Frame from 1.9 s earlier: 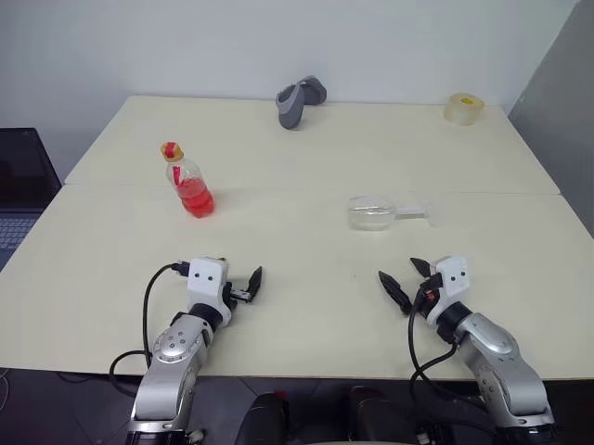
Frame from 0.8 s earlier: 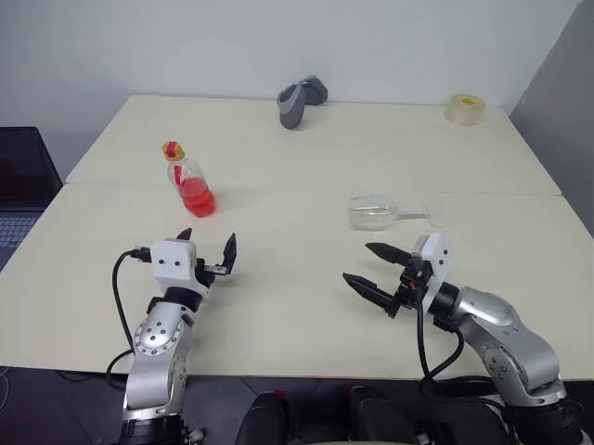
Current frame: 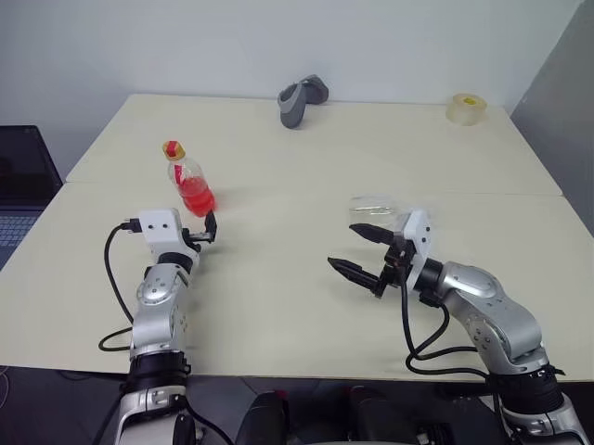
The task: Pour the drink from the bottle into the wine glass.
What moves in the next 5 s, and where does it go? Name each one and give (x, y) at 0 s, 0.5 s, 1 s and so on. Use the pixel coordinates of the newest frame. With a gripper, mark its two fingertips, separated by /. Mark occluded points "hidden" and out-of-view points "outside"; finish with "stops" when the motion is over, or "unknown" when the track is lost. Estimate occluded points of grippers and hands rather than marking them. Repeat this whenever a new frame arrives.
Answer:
plastic bottle of red drink: (189, 184) (189, 184) (189, 184) (196, 184) (287, 231) (347, 272) (348, 272) (348, 272) (345, 273) (340, 272) (339, 270)
yellow bottle cap with red tape: (172, 150) (172, 150) (172, 150) (182, 150) (285, 198) (353, 241) (354, 243) (355, 246) (352, 246) (346, 245) (345, 243)
left gripper: (169, 210)/(212, 210) (174, 196)/(216, 196) (175, 179)/(216, 178) (182, 177)/(215, 178) (286, 222)/(307, 236) (356, 263)/(367, 287) (357, 264)/(367, 287) (358, 265)/(368, 287) (355, 264)/(364, 286) (349, 261)/(361, 283) (348, 260)/(361, 280)
right gripper: (328, 258)/(349, 226) (321, 265)/(341, 232) (316, 266)/(336, 232) (315, 265)/(335, 231) (344, 261)/(368, 228) (356, 265)/(378, 231) (349, 257)/(365, 232) (342, 249)/(353, 234) (341, 253)/(358, 229) (342, 254)/(370, 224) (339, 249)/(363, 227)

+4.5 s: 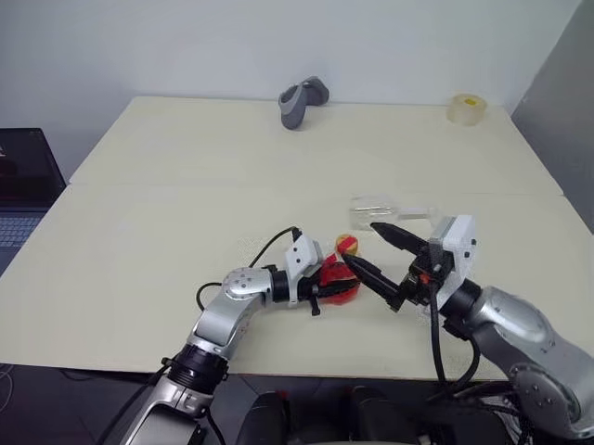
plastic bottle of red drink: (340, 272) (339, 270) (339, 269) (339, 278) (343, 263) stops
left gripper: (349, 261)/(361, 283) (348, 260)/(361, 280) (347, 258)/(360, 278) (350, 270)/(359, 292) (343, 256)/(357, 275) stops
right gripper: (342, 254)/(370, 224) (339, 249)/(363, 227) (337, 245)/(356, 229) (344, 260)/(352, 242) (333, 246)/(360, 217) (332, 234)/(369, 203) (339, 243)/(373, 209) (347, 257)/(378, 222) (345, 261)/(374, 223) (360, 249)/(392, 216) (337, 251)/(366, 218)

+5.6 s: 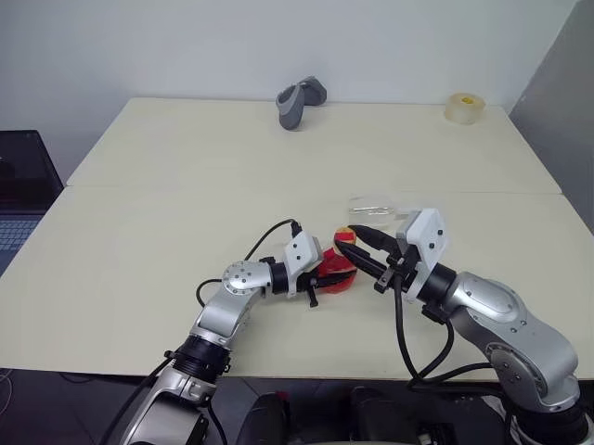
plastic bottle of red drink: (339, 261) (339, 261) (339, 261) (339, 261) (337, 263) (337, 263) (337, 264) (337, 265) (338, 266) (338, 266) (291, 228)
yellow bottle cap with red tape: (345, 237) (344, 237) (344, 237) (344, 237) (343, 238) (344, 239) (344, 240) (344, 242) (335, 261) (481, 363) (476, 257)
left gripper: (343, 251)/(357, 271) (343, 251)/(358, 271) (343, 251)/(358, 271) (343, 251)/(357, 271) (342, 252)/(356, 272) (342, 253)/(356, 272) (342, 254)/(357, 274) (342, 255)/(357, 275) (343, 256)/(357, 276) (343, 256)/(356, 275) (283, 220)/(308, 232)
right gripper: (334, 240)/(348, 226) (351, 227)/(355, 222) (357, 233)/(369, 222) (333, 247)/(357, 220) (358, 248)/(383, 229) (334, 250)/(355, 227) (328, 244)/(346, 225) (329, 243)/(347, 225) (327, 246)/(352, 220) (343, 256)/(376, 223) (363, 281)/(390, 246)

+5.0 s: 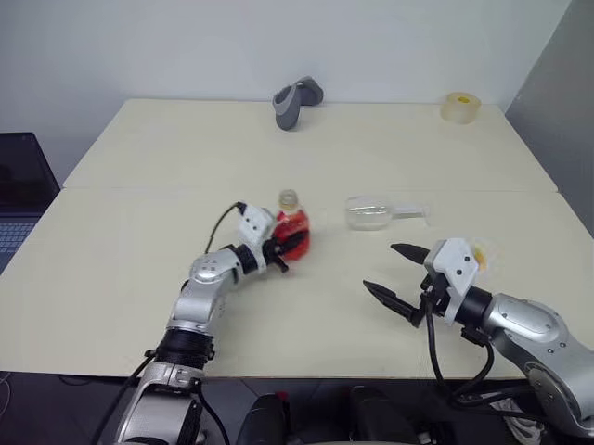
plastic bottle of red drink: (291, 228) (237, 203) (210, 193) (195, 194) stops
yellow bottle cap with red tape: (476, 257) (397, 225) (385, 259) (405, 261) (403, 264) (402, 265) (402, 265) (396, 257) (406, 257) stops
clear wine glass: (386, 213) (386, 213) (386, 213) (386, 213) (386, 213) (386, 213) (386, 213) (386, 213) (400, 170) (318, 188) (308, 208)
left gripper: (283, 220)/(308, 232) (224, 195)/(252, 200) (192, 188)/(221, 190) (177, 210)/(217, 212) (198, 228)/(237, 236) (273, 230)/(299, 256) (301, 235)/(321, 267) (304, 235)/(324, 268) (276, 228)/(300, 254) (256, 241)/(277, 271) (255, 234)/(278, 263)
right gripper: (363, 281)/(390, 246) (313, 273)/(337, 235) (289, 278)/(310, 238) (305, 277)/(325, 237) (356, 271)/(380, 233) (414, 230)/(431, 198) (407, 222)/(419, 191) (402, 214)/(406, 196) (420, 180)/(424, 163) (314, 211)/(329, 209) (302, 225)/(320, 221)

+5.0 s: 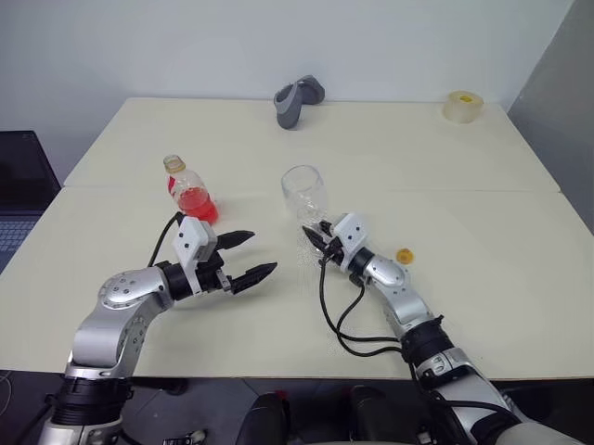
plastic bottle of red drink: (195, 194) (195, 194) (195, 194) (195, 194) (195, 194) (195, 194) (198, 194) (237, 161) (280, 140) (291, 141) (299, 133)
clear wine glass: (308, 208) (330, 204) (333, 205) (331, 205) (329, 204) (328, 204) (328, 204) (334, 206) (329, 205) stops
left gripper: (255, 234)/(278, 263) (250, 228)/(274, 259) (247, 225)/(273, 254) (223, 213)/(254, 236) (200, 200)/(234, 218) (185, 188)/(224, 202) (188, 184)/(226, 196) (228, 154)/(257, 162) (276, 139)/(296, 139) (294, 144)/(304, 129) (302, 136)/(308, 112)
right gripper: (302, 225)/(320, 221) (299, 244)/(331, 223) (329, 273)/(349, 241) (325, 277)/(345, 241) (321, 281)/(340, 240) (316, 266)/(338, 224) (316, 259)/(342, 217) (337, 259)/(364, 221) (341, 247)/(373, 213) (338, 233)/(372, 201) (337, 228)/(371, 197)

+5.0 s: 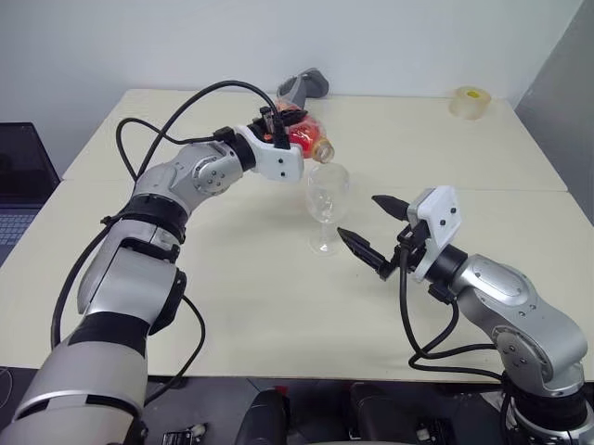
plastic bottle of red drink: (299, 133) (299, 127) (296, 123) (294, 123) (291, 124) (290, 124) (290, 124) (288, 128) (277, 136) (238, 172) (234, 182)
left gripper: (302, 136)/(308, 112) (301, 131)/(309, 107) (297, 127)/(306, 102) (293, 127)/(303, 101) (290, 128)/(299, 101) (288, 128)/(297, 101) (288, 128)/(297, 101) (289, 131)/(297, 106) (275, 138)/(282, 119) (225, 170)/(254, 175) (220, 182)/(249, 186)
right gripper: (337, 228)/(371, 197) (334, 230)/(368, 198) (334, 230)/(368, 198) (334, 229)/(368, 197) (332, 229)/(367, 197) (331, 228)/(366, 197) (331, 228)/(365, 197) (331, 230)/(364, 197) (329, 239)/(360, 203) (326, 264)/(350, 220) (323, 264)/(345, 219)

